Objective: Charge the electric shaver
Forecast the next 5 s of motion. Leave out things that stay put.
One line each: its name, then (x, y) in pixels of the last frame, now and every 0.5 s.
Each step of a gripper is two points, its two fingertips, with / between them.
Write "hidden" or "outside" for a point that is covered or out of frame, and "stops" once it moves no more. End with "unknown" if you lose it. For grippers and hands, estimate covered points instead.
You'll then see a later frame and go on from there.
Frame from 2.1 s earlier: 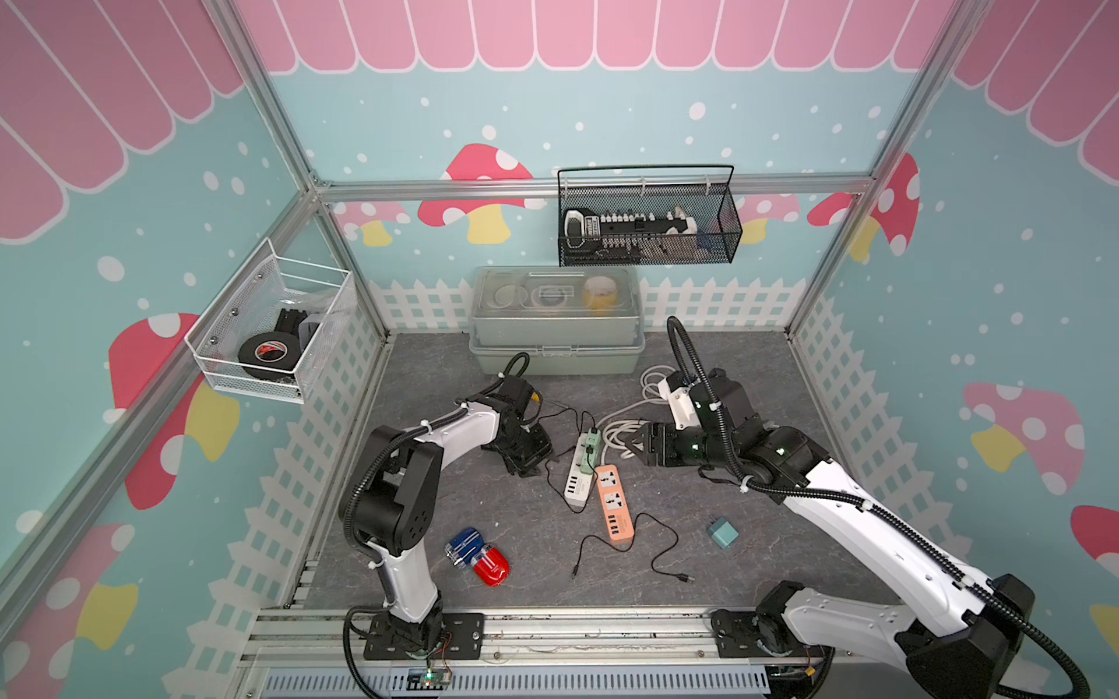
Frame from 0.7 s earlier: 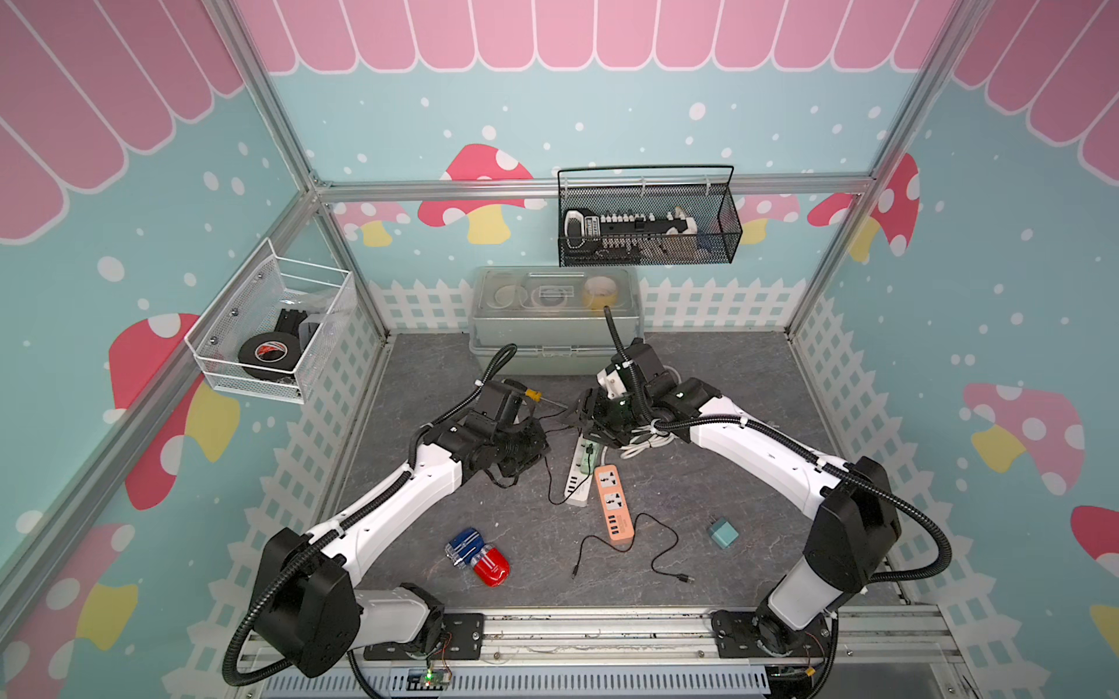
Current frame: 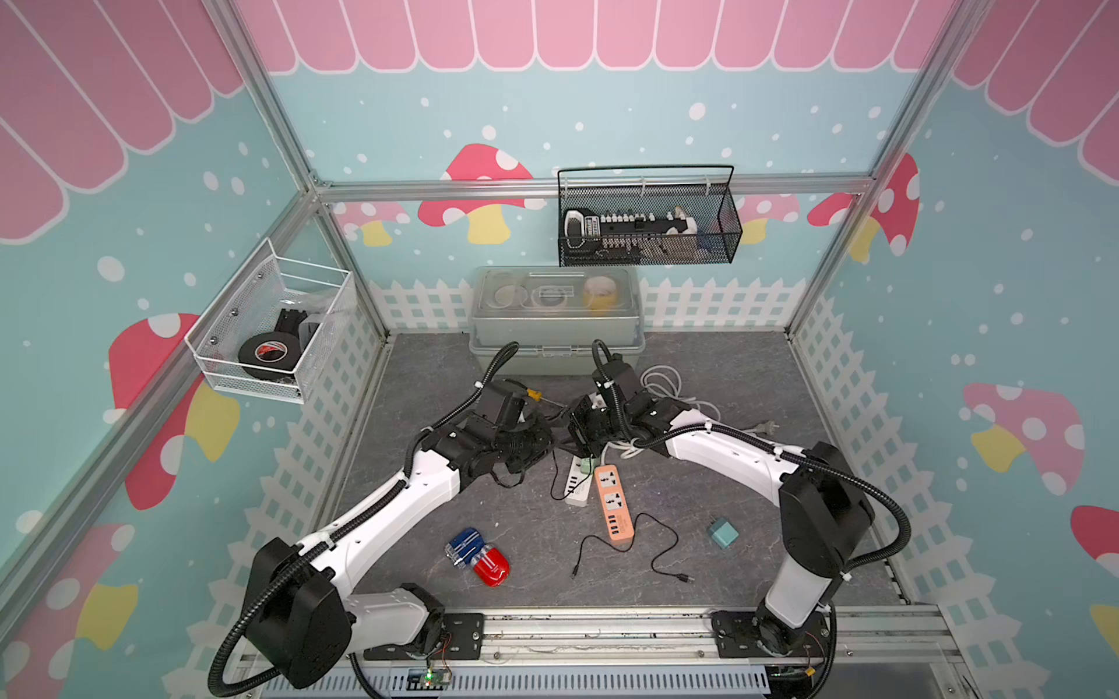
black charging cable: (568, 465) (580, 466) (591, 466) (596, 467) (598, 467) (600, 467) (598, 453) (589, 439) (587, 437) (586, 439) (579, 442)
robot's left gripper: (556, 441)/(557, 441) (551, 447)/(560, 440) (543, 417)/(555, 400) (570, 417)/(579, 400) (585, 429)/(591, 416) (591, 422)/(591, 421) (573, 447)/(577, 434) (599, 443)/(605, 428) (592, 428)/(600, 417) (606, 409)/(606, 408) (582, 403)/(582, 403)
robot's right gripper: (545, 423)/(556, 443) (547, 427)/(548, 429) (566, 434)/(567, 435) (566, 444)/(567, 444) (572, 442)/(572, 443) (575, 443)/(576, 443) (581, 425)/(581, 425) (574, 384)/(575, 385) (576, 388)/(577, 389) (579, 391)/(579, 392) (598, 389)/(607, 402)

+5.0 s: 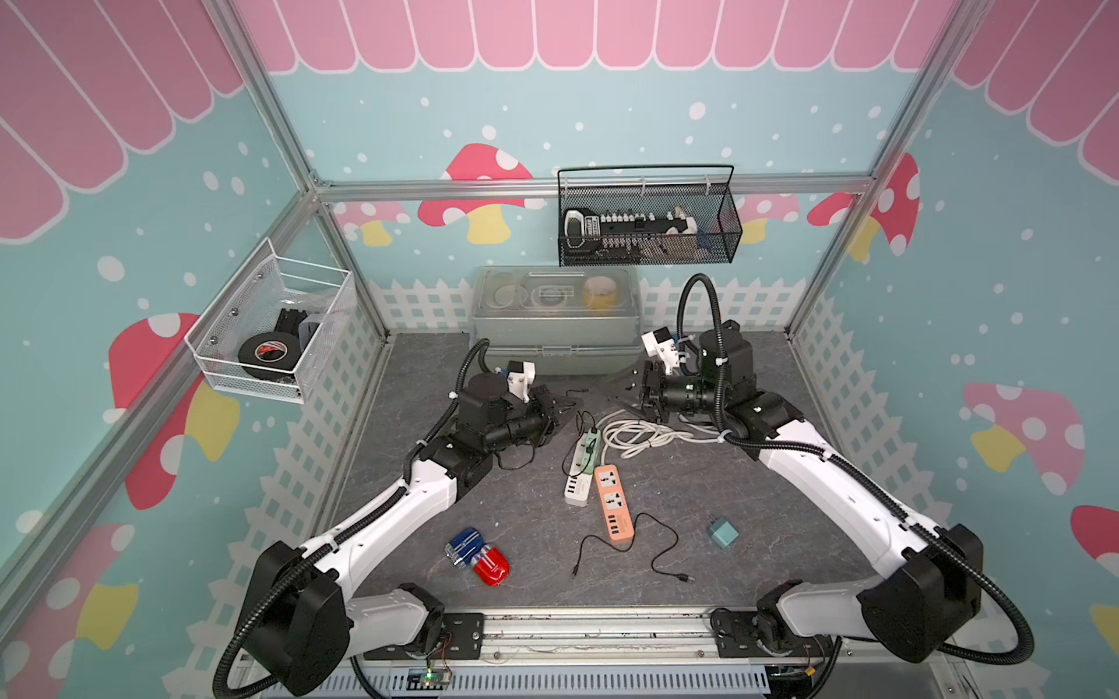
robot's left gripper: (583, 404)/(583, 403) (580, 403)/(581, 403) (580, 410)/(580, 410) (581, 409)/(581, 409) (564, 412)/(572, 384) (568, 430)/(565, 397) (571, 416)/(568, 402) (570, 418)/(568, 410) (569, 415)/(569, 414) (561, 400)/(561, 400) (571, 359)/(571, 359)
robot's right gripper: (599, 384)/(608, 397) (579, 434)/(593, 435) (573, 423)/(582, 423) (572, 430)/(578, 430) (572, 431)/(573, 431) (573, 434)/(574, 434) (574, 437)/(575, 436) (577, 432)/(578, 432) (577, 438)/(578, 437) (597, 436)/(607, 438) (584, 360)/(588, 373)

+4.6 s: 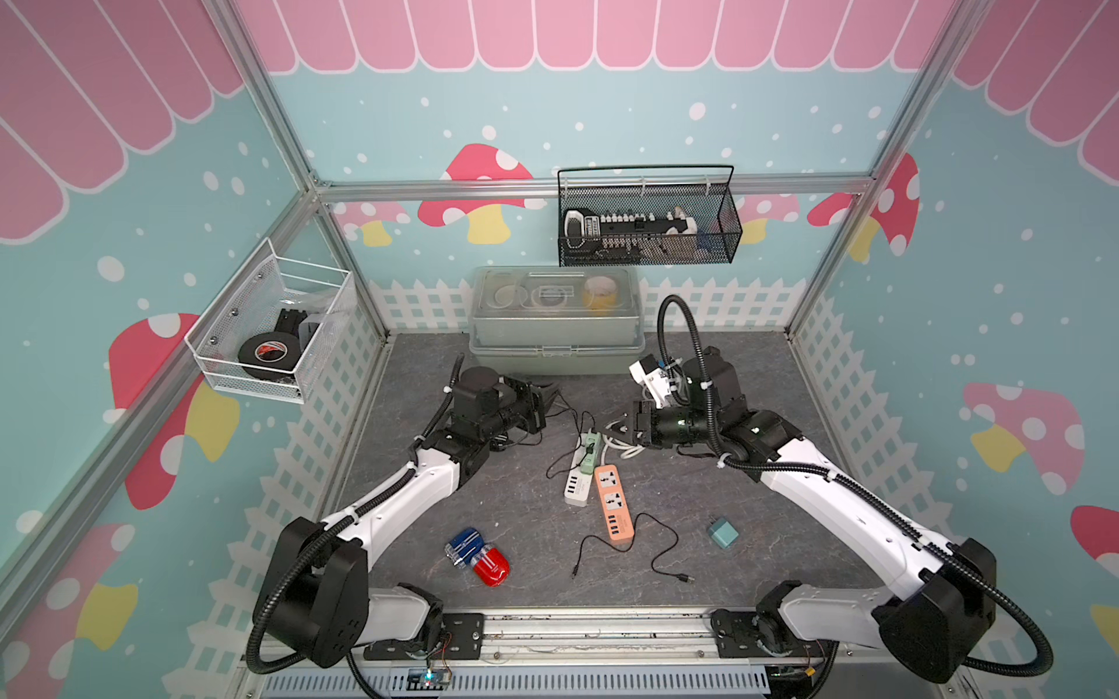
black charging cable: (570, 446) (575, 434) (577, 430) (577, 432) (575, 433) (579, 434) (582, 435) (582, 435) (588, 444) (593, 455) (595, 461)
robot's left gripper: (560, 385)/(560, 385) (570, 358)/(570, 358) (569, 361)/(569, 361) (569, 361)/(569, 361) (568, 362)/(568, 361) (569, 374)/(569, 373) (571, 377)/(571, 376) (571, 378)/(571, 377) (525, 401)/(530, 383) (477, 531)/(489, 502) (474, 568)/(482, 523)
robot's right gripper: (596, 426)/(611, 430) (580, 359)/(583, 373) (577, 360)/(576, 371) (569, 367)/(569, 375) (566, 373)/(566, 374) (568, 382)/(568, 384) (571, 384)/(571, 386) (569, 385)/(569, 386) (575, 392)/(575, 393) (574, 416)/(575, 417) (573, 423)/(574, 424)

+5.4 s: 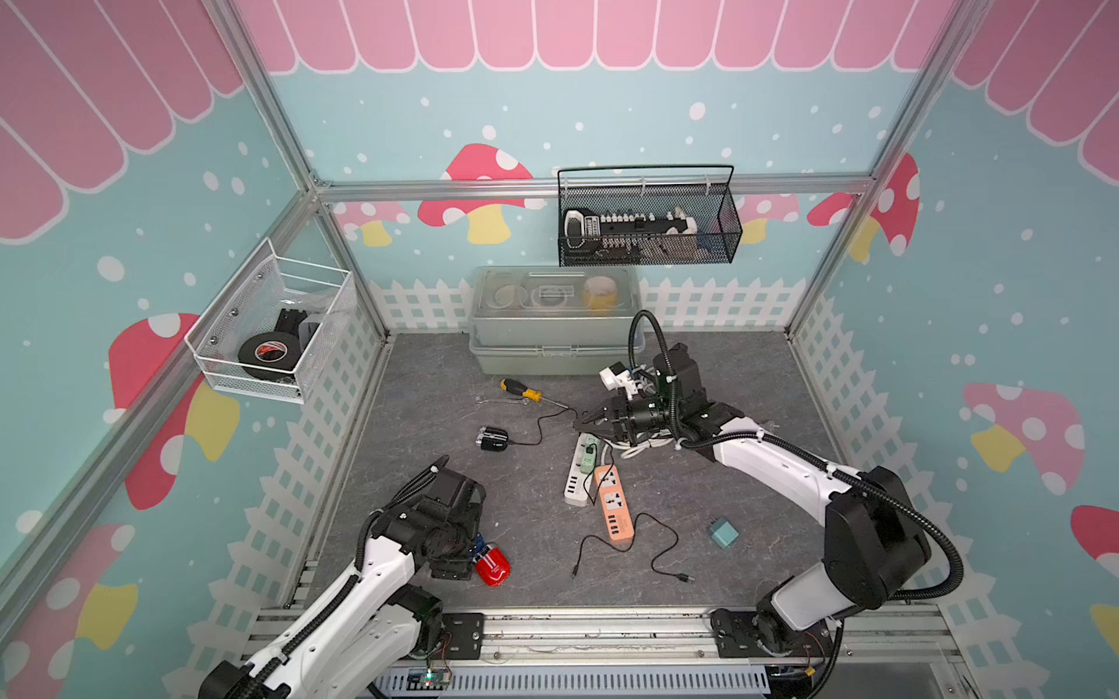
blue electric shaver: (472, 547) (475, 542) (478, 538) (484, 523) (502, 463) (515, 439) (520, 439) stops
robot's left gripper: (468, 564)/(475, 520) (464, 555)/(468, 515) (467, 551)/(477, 519) (470, 542)/(478, 520) (490, 460)/(498, 437) (514, 449)/(523, 426) (517, 450)/(526, 428) stops
robot's right gripper: (574, 425)/(575, 426) (574, 423)/(574, 424) (574, 426)/(575, 427) (575, 427)/(575, 427) (562, 433)/(562, 434) (543, 443)/(543, 444) stops

